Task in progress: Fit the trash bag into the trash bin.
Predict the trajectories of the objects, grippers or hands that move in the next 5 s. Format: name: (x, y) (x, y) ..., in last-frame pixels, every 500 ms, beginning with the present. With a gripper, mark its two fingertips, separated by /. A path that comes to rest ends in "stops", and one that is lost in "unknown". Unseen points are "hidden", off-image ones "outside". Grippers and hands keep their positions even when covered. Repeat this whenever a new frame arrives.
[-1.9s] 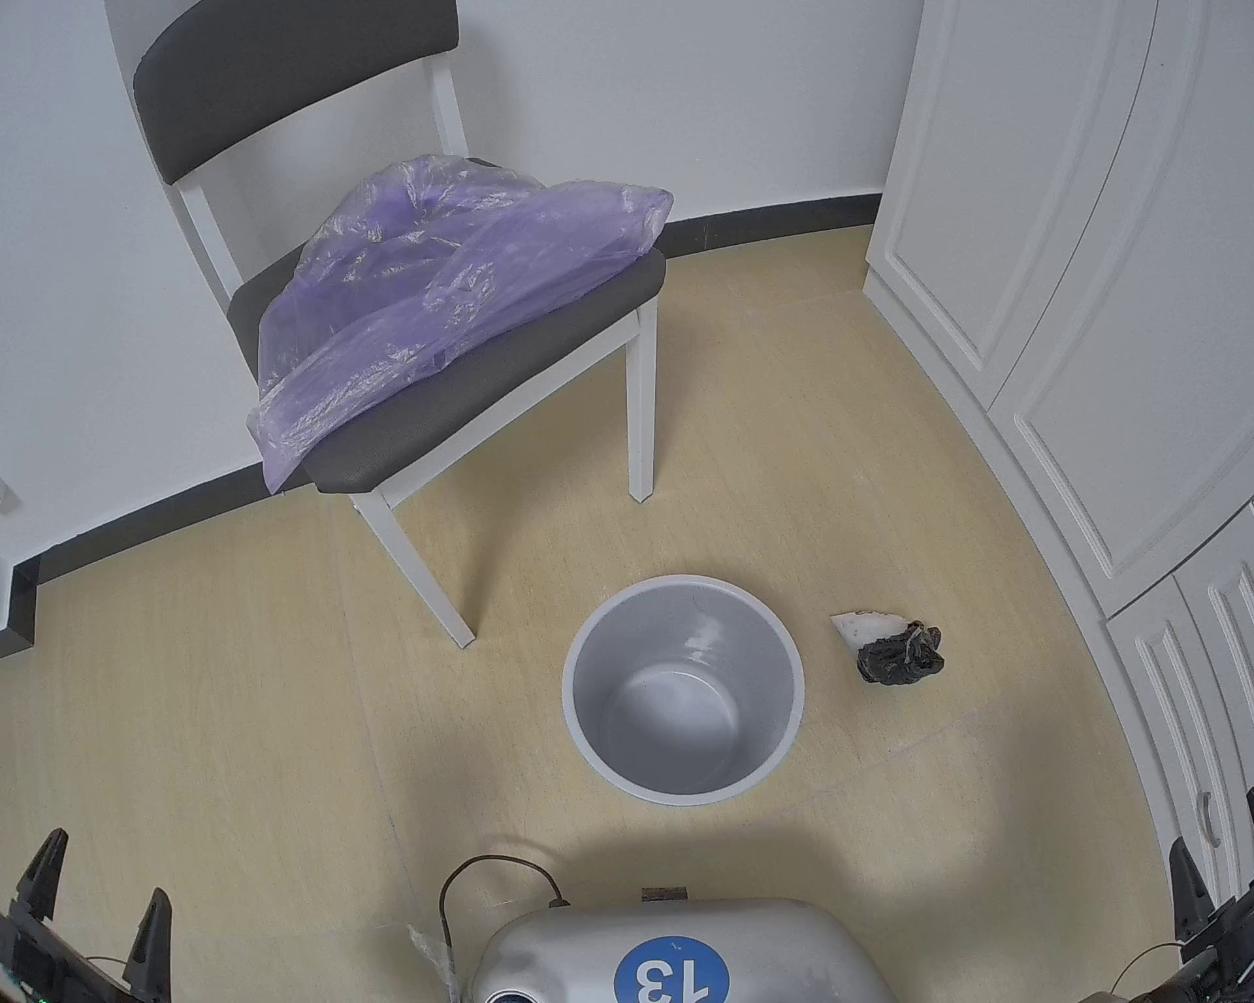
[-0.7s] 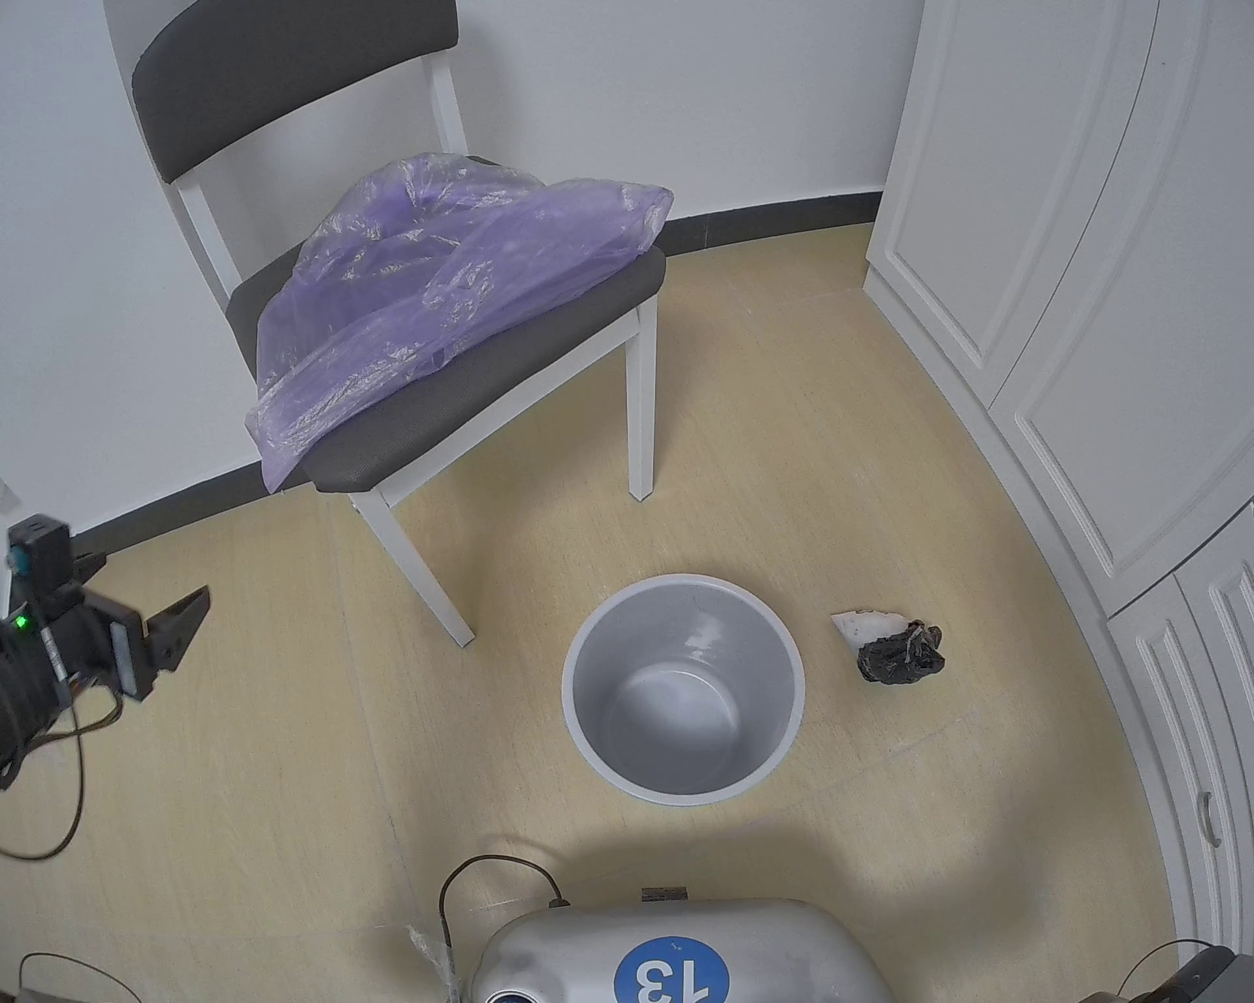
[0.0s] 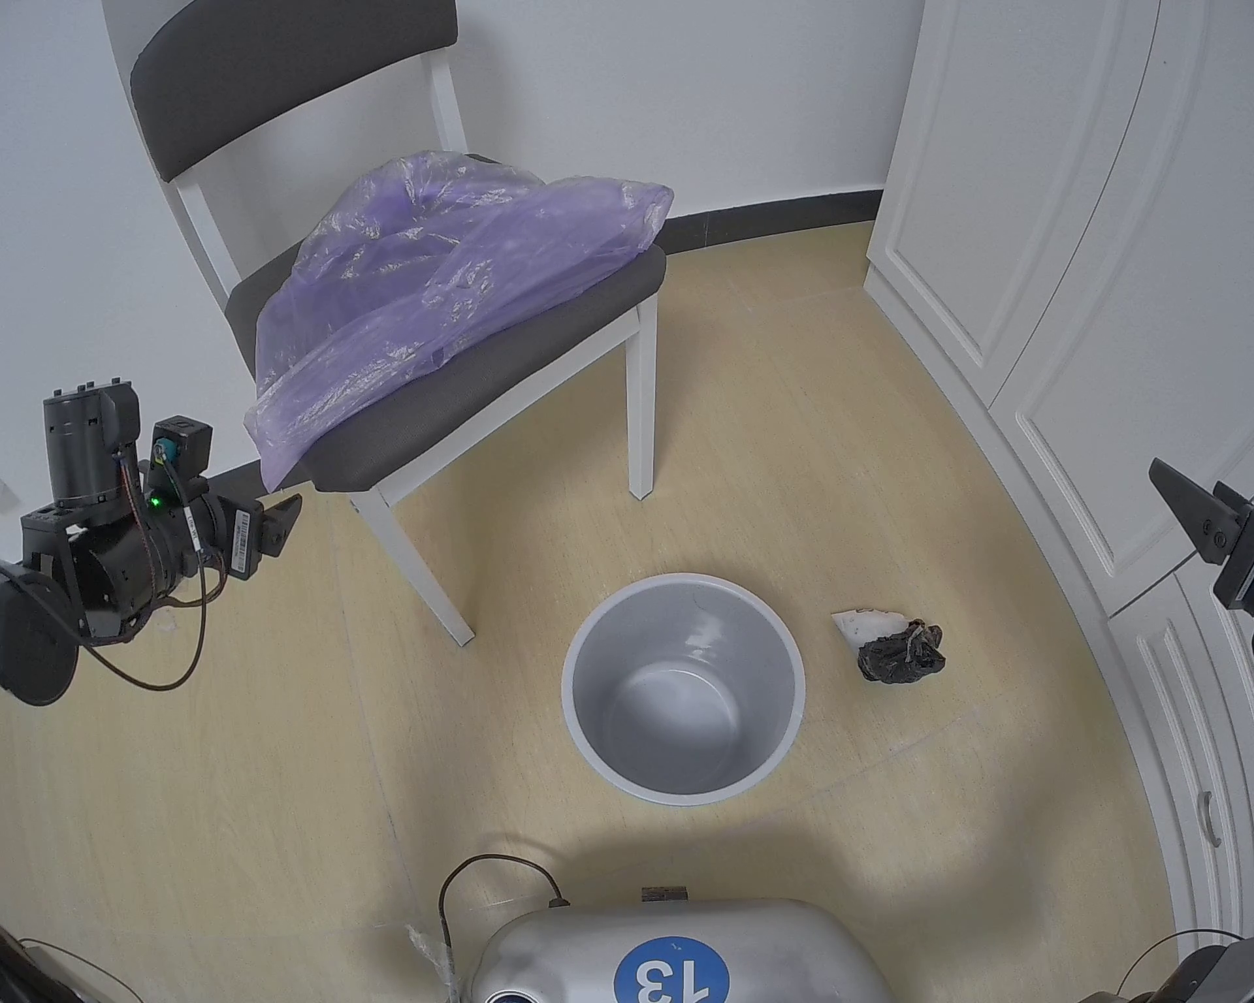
purple trash bag: (433, 290) (433, 290) (433, 284) (433, 283) (433, 282) (431, 279) (435, 274) (455, 274) (466, 284) (486, 313) (496, 400)
robot's left gripper: (201, 464)/(298, 500) (219, 429)/(314, 465) (206, 393)/(300, 428) (202, 376)/(296, 411) (207, 380)/(299, 417) (209, 380)/(287, 409) (267, 379)/(272, 381) (288, 293)/(294, 295) (303, 147)/(310, 148) (368, 25)/(377, 25) outside
robot's right gripper: (1161, 464)/(1219, 489) (1168, 442)/(1222, 475) (1177, 426)/(1229, 463) (1181, 423)/(1232, 460) (1176, 410)/(1220, 457) (1169, 410)/(1211, 457) (1164, 415)/(1208, 461) (1105, 480)/(1157, 505) (993, 518)/(1071, 536) (885, 569)/(973, 595) (682, 716)/(798, 707)

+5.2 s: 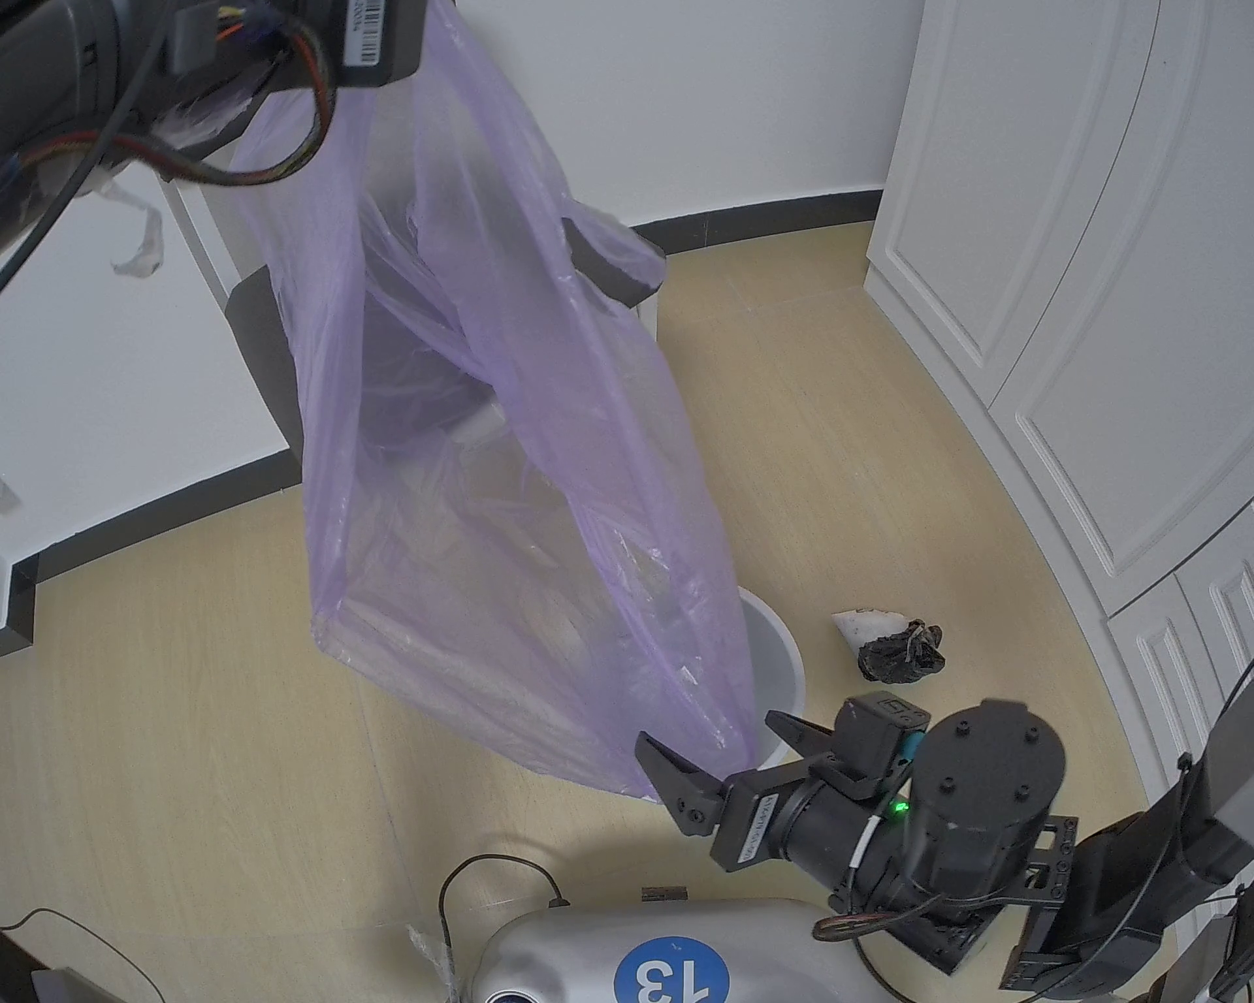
purple trash bag: (500, 435) (509, 415) (494, 386) (478, 357) (471, 378) (479, 393) (513, 437) (592, 521) (682, 589) (728, 650) (745, 721)
robot's left gripper: outside outside outside outside outside outside (390, 97)/(400, 100) (407, 210)/(416, 213) (435, 404)/(443, 407) (627, 581)/(636, 585) (747, 623)/(755, 627)
robot's right gripper: (639, 736)/(763, 719) (671, 682)/(789, 676) (712, 638)/(823, 641) (701, 623)/(808, 630) (649, 661)/(762, 656) (704, 658)/(709, 658) (759, 635)/(765, 633) (872, 617)/(878, 615) (961, 563)/(966, 562) (915, 551)/(921, 550) (846, 627)/(852, 625)

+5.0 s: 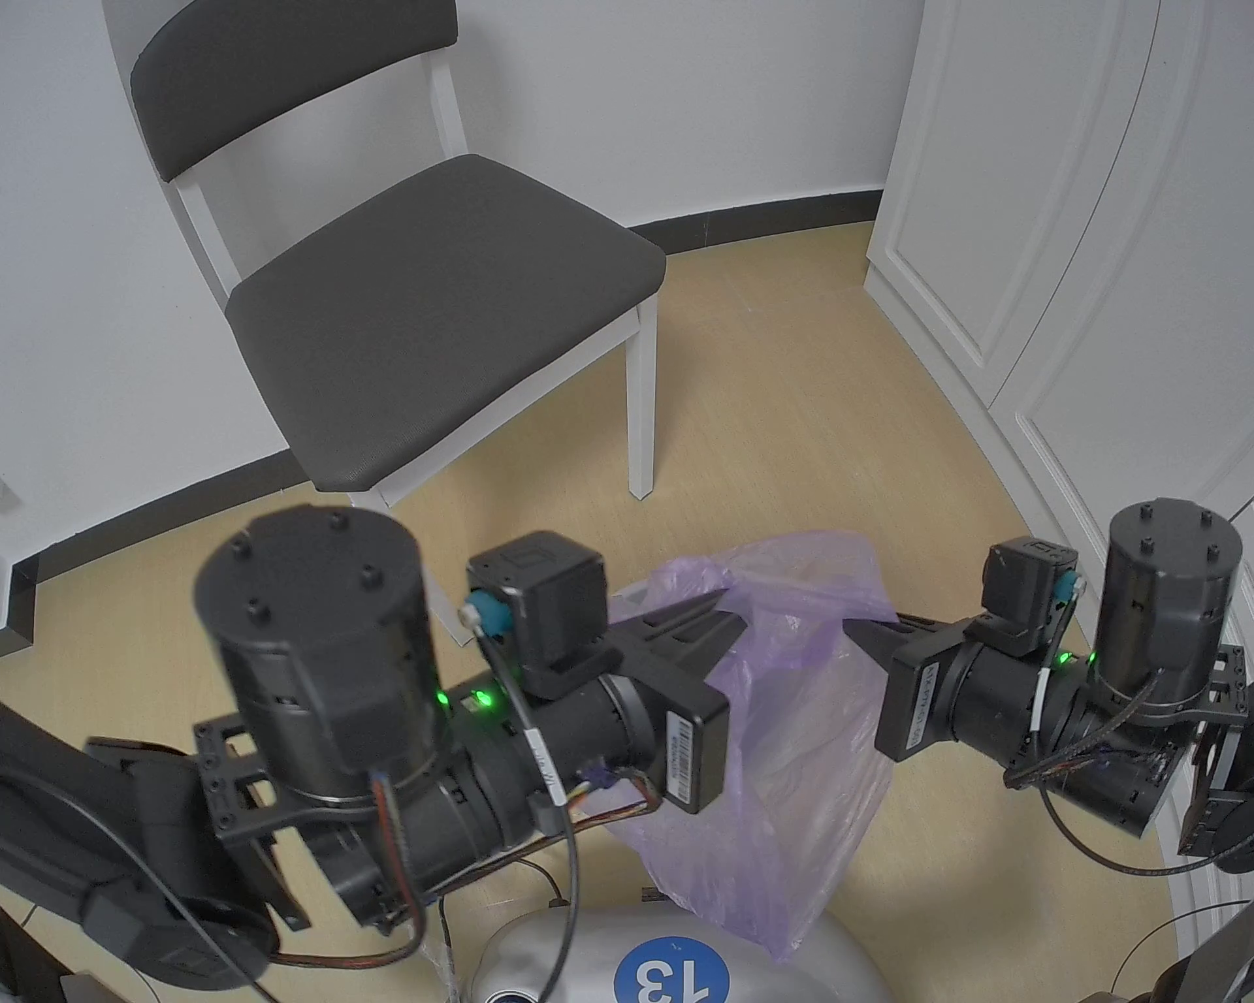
purple trash bag: (745, 721) (754, 725) (745, 700) (729, 693) (684, 692) (689, 709) (686, 722) (683, 729) stops
robot's left gripper: (747, 623)/(755, 627) (739, 613)/(746, 615) (698, 584)/(704, 585) (642, 571)/(648, 572) (579, 577)/(584, 577) (573, 598)/(577, 598) (532, 636)/(536, 636) (515, 648)/(519, 648) (505, 622)/(509, 622) (513, 613)/(517, 613) (521, 615)/(525, 615)
robot's right gripper: (846, 627)/(852, 625) (848, 644)/(853, 642) (842, 633)/(846, 632) (834, 623)/(838, 622) (768, 659)/(772, 658) (822, 659)/(826, 658) (845, 690)/(849, 689) (861, 724)/(864, 722) (860, 759)/(863, 757) (834, 810)/(879, 766) (829, 801)/(886, 734)

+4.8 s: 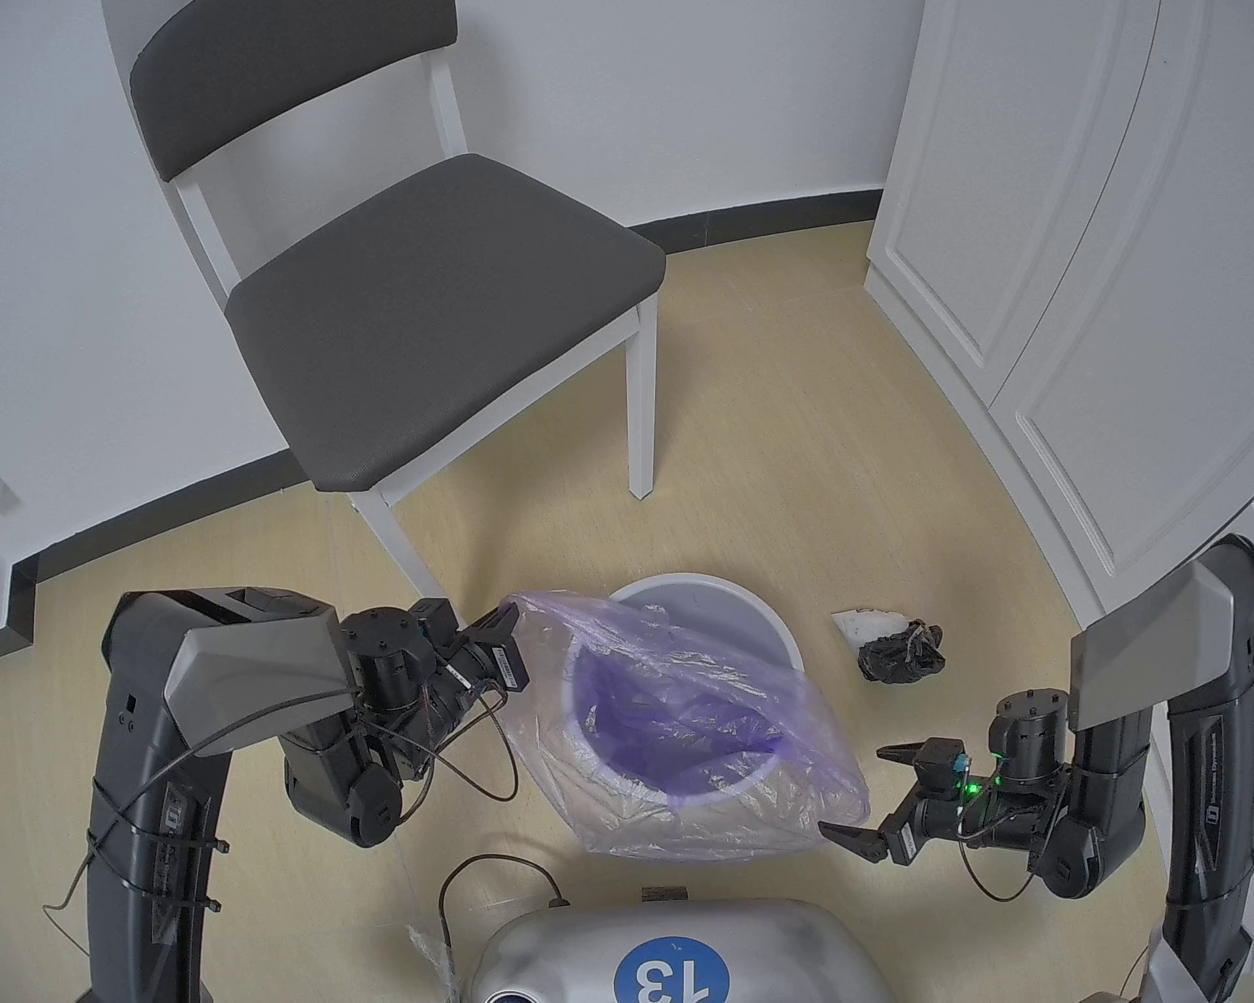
purple trash bag: (678, 733) (682, 730) (684, 729) (683, 729) (679, 729) (678, 729) (678, 729) (678, 729) (680, 721) (685, 699) (685, 686)
robot's left gripper: (515, 612)/(519, 612) (526, 615)/(530, 616) (529, 615)/(533, 615) (524, 612)/(528, 612) (487, 620)/(566, 619) (479, 617)/(558, 614) (476, 616)/(555, 613) (476, 616)/(555, 613) (476, 615)/(555, 613) (472, 611)/(551, 607) (466, 599)/(545, 593)
robot's right gripper: (823, 825)/(878, 756) (841, 762)/(902, 694) (864, 725)/(931, 653) (783, 764)/(843, 679) (747, 734)/(793, 629) (713, 685)/(725, 651) (706, 691)/(717, 659) (691, 734)/(725, 634) (717, 635)/(719, 630) (740, 555)/(743, 551) (733, 532)/(736, 529)

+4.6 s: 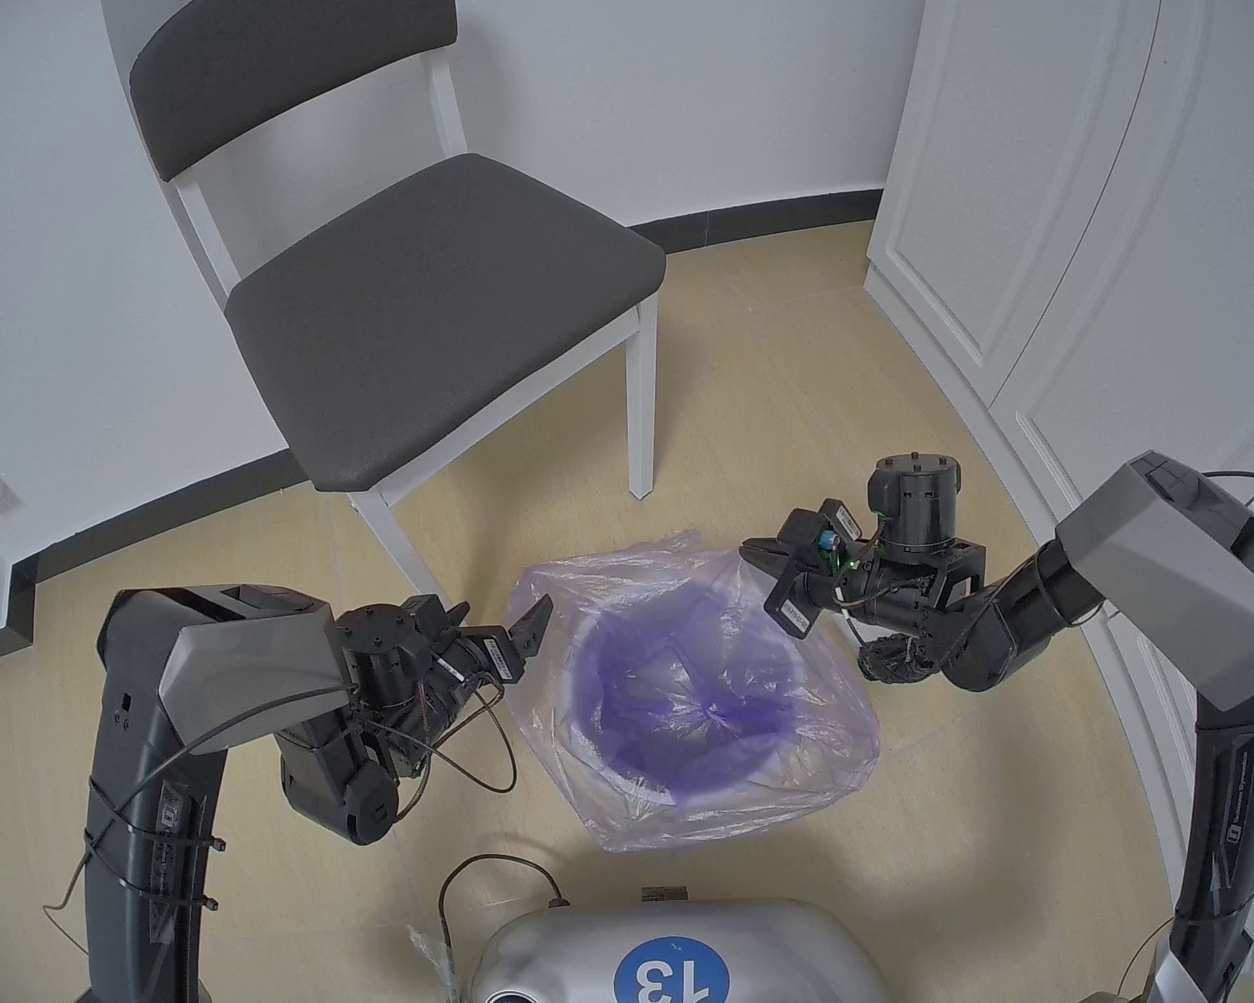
robot's left gripper: (470, 607)/(548, 604) (466, 599)/(545, 593) (464, 600)/(543, 594) (467, 600)/(546, 595) (468, 593)/(548, 589) (478, 592)/(563, 608) (482, 582)/(565, 601) (485, 579)/(566, 596) (483, 600)/(561, 617) (460, 569)/(542, 582) (452, 625)/(538, 646)
robot's right gripper: (743, 547)/(746, 543) (731, 524)/(733, 520) (740, 510)/(743, 506) (740, 533)/(743, 530) (714, 561)/(768, 498) (747, 580)/(810, 513) (796, 628)/(860, 561) (807, 614)/(872, 554) (804, 635)/(867, 579) (809, 620)/(876, 561) (830, 707)/(896, 636)

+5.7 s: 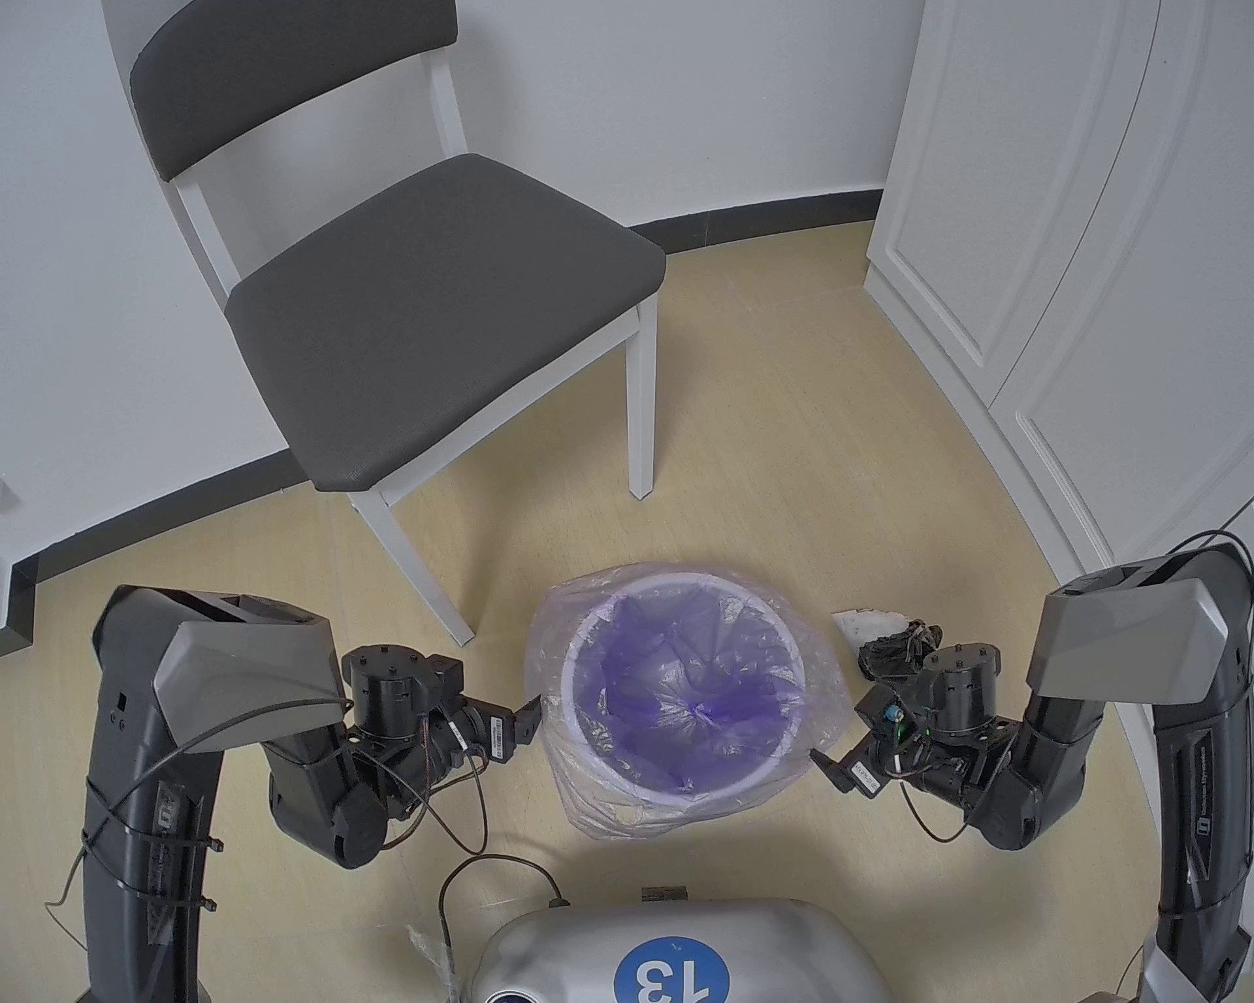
purple trash bag: (684, 697) (684, 688) (679, 670) (675, 680) (673, 686) stops
robot's left gripper: (465, 679)/(547, 703) (482, 663)/(561, 684) (478, 643)/(560, 661) (460, 661)/(546, 682) (459, 661)/(546, 683) (453, 661)/(538, 680) (425, 655)/(507, 669) (457, 650)/(535, 662) (479, 654)/(553, 669) (434, 664)/(512, 673) (424, 671)/(509, 682)
robot's right gripper: (811, 747)/(874, 682) (794, 683)/(855, 626) (798, 625)/(860, 575) (828, 644)/(892, 588) (807, 601)/(876, 551) (784, 620)/(850, 578) (797, 588)/(870, 554) (835, 580)/(911, 550) (862, 570)/(937, 543) (887, 614)/(963, 584) (891, 666)/(962, 639)

